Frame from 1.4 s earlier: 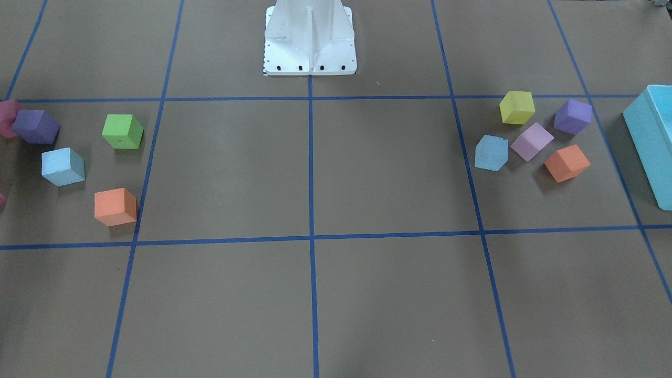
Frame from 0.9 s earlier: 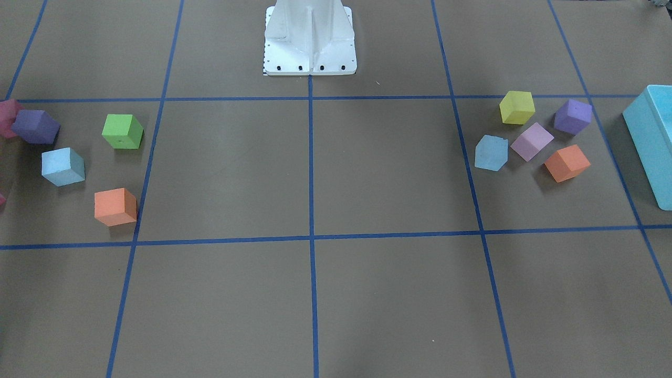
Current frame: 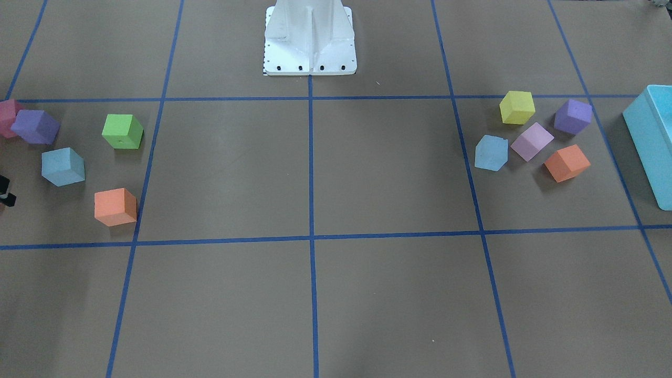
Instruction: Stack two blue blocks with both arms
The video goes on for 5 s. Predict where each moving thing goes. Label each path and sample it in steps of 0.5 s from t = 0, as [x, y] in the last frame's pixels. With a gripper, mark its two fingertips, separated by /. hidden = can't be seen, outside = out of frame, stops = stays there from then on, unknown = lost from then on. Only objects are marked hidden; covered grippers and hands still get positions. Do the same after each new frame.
robot's left gripper: outside outside/[653, 144] [663, 144]/[628, 142] [657, 143]/[622, 140] stops
robot's right gripper: [13, 202]/outside [58, 166]/[16, 171] [67, 165]/[26, 171] [68, 168]/[27, 177] [84, 163]/[44, 173] [88, 160]/[49, 171] [87, 158]/[48, 170] [79, 154]/[40, 166] [81, 156]/[42, 167] [82, 160]/[43, 171] [83, 164]/[53, 173]

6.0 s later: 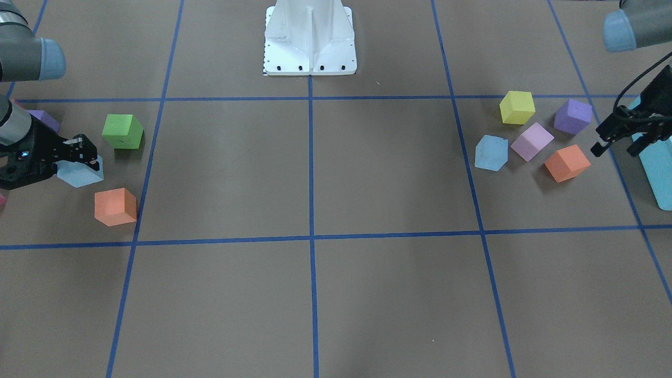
light blue block: [80, 170] [119, 163] [158, 156] [188, 149] [215, 142] [237, 140] [258, 138] [269, 138] hidden hidden hidden
robot's left gripper: [630, 155]/[595, 155] [568, 168]/[533, 170] [520, 166]/[487, 167] [506, 161]/[472, 156] [513, 155]/[477, 146] [520, 157]/[485, 148] stops
robot's right gripper: [98, 168]/[72, 176] [114, 161]/[85, 168] [170, 155]/[141, 160] [217, 146]/[189, 150] [232, 142]/[204, 145] [253, 140]/[225, 143] [275, 139]/[249, 141] [287, 143]/[261, 145] [308, 159]/[283, 160] [317, 169]/[292, 170] [323, 172]/[298, 173]

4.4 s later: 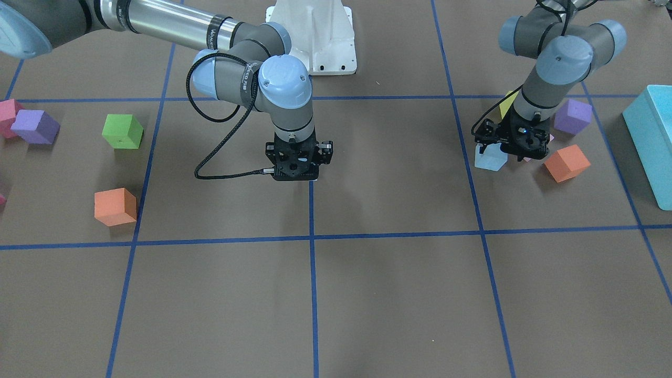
robot's left gripper: [518, 159]/[483, 152] [517, 159]/[482, 152] [516, 159]/[481, 152] [515, 162]/[481, 155] [505, 163]/[476, 156] [487, 160]/[466, 154] [432, 146]/[409, 141] [379, 145]/[354, 143] [337, 155]/[313, 154] [327, 165]/[304, 164] [328, 169]/[305, 168]
robot's right gripper: [315, 168]/[290, 169] [323, 172]/[297, 173] [329, 171]/[295, 171] [318, 172]/[280, 173] [299, 176]/[260, 177] [280, 181]/[240, 183] [243, 190]/[201, 193] [127, 216]/[78, 222] outside outside outside

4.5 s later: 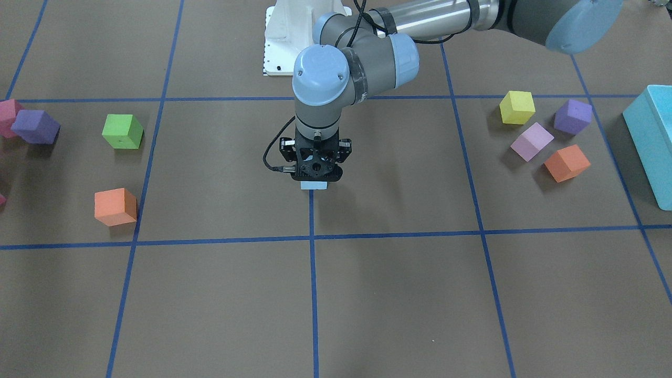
robot's left gripper: [327, 166]/[304, 165] [328, 169]/[306, 169] [330, 170]/[308, 169] [326, 166]/[304, 165] [324, 165]/[302, 164] [324, 165]/[302, 163] [327, 164]/[301, 163] [332, 162]/[296, 159] [404, 162]/[361, 155] [574, 190]/[523, 179] outside

